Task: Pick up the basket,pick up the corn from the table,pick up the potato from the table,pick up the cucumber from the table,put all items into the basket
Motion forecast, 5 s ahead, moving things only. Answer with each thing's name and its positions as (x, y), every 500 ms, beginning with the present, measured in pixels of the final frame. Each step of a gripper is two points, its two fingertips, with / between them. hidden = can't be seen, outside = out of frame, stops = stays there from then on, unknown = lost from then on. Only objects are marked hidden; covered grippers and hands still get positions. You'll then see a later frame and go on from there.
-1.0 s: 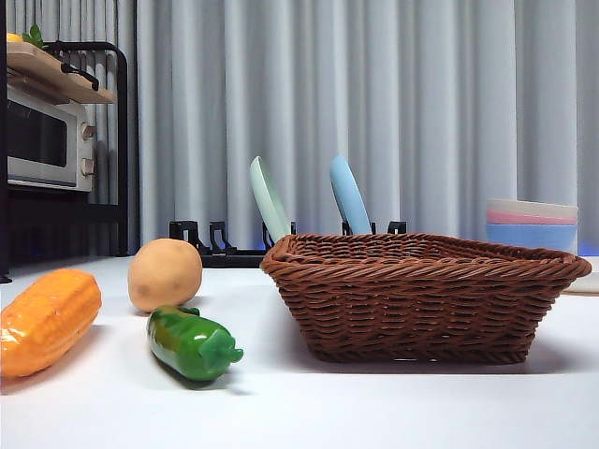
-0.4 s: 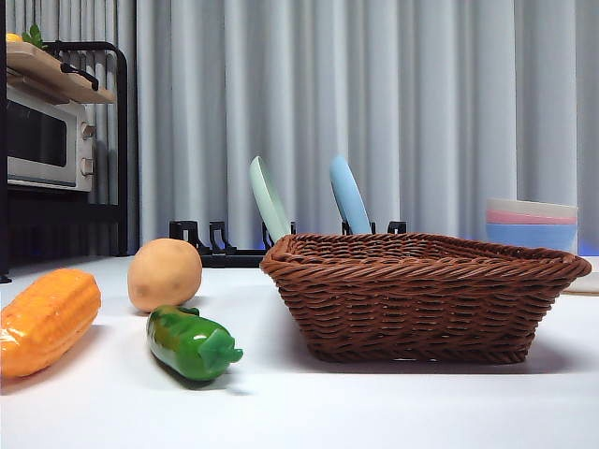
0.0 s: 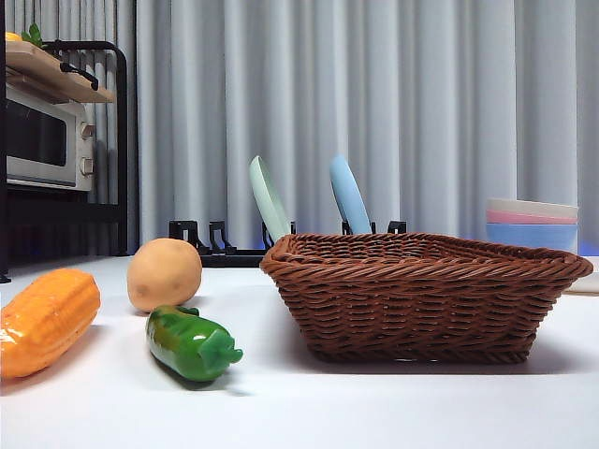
brown wicker basket: (423, 296) (423, 296) (423, 296) (423, 296) (426, 296) (440, 296) (438, 247) (433, 213) (436, 210) (429, 203) (382, 184)
tan potato: (165, 275) (165, 275) (165, 275) (165, 275) (165, 275) (165, 275) (165, 275) (165, 275) (171, 275) (181, 183) (227, 7)
left gripper: outside outside (57, 69)/(51, 77) (94, 63)/(59, 101) (104, 62)/(63, 104) (111, 71)/(63, 112) (176, 138)/(111, 170) (200, 251)/(120, 261) (207, 264)/(146, 271) (210, 217)/(148, 223) outside
right gripper: outside outside (540, 120)/(551, 130) (483, 171)/(541, 205) (456, 240)/(511, 257) (470, 259)/(483, 261) (466, 204)/(478, 204) (462, 173)/(474, 174) (464, 170)/(476, 171) (459, 165)/(472, 166) (427, 144)/(440, 148)

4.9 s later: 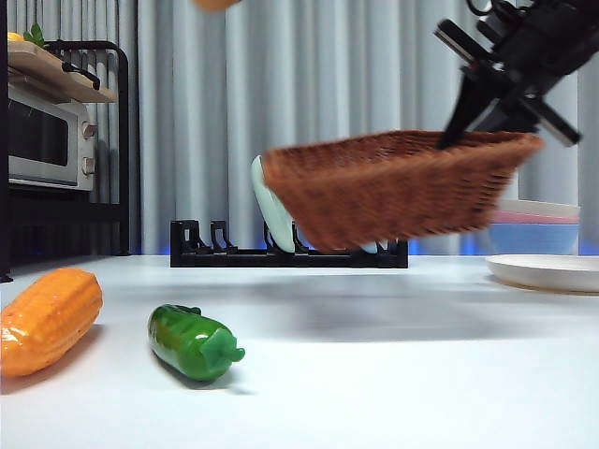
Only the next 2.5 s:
brown wicker basket: (397, 189) (328, 165) (325, 163) (338, 165) (364, 167) (371, 163)
tan potato: (215, 0) (272, 33) (309, 94) (344, 134) (388, 131) (425, 122)
orange corn cob: (45, 323) (45, 323) (45, 323) (45, 323) (152, 252) (303, 153)
left gripper: outside (306, 20)/(248, 37) (325, 65)/(257, 89) (337, 93)/(262, 122) outside (241, 311)/(115, 339)
right gripper: (438, 149)/(451, 152) (386, 128)/(399, 133) (384, 126)/(397, 131) (394, 128)/(407, 132) (419, 126)/(433, 131) (431, 118)/(445, 123)

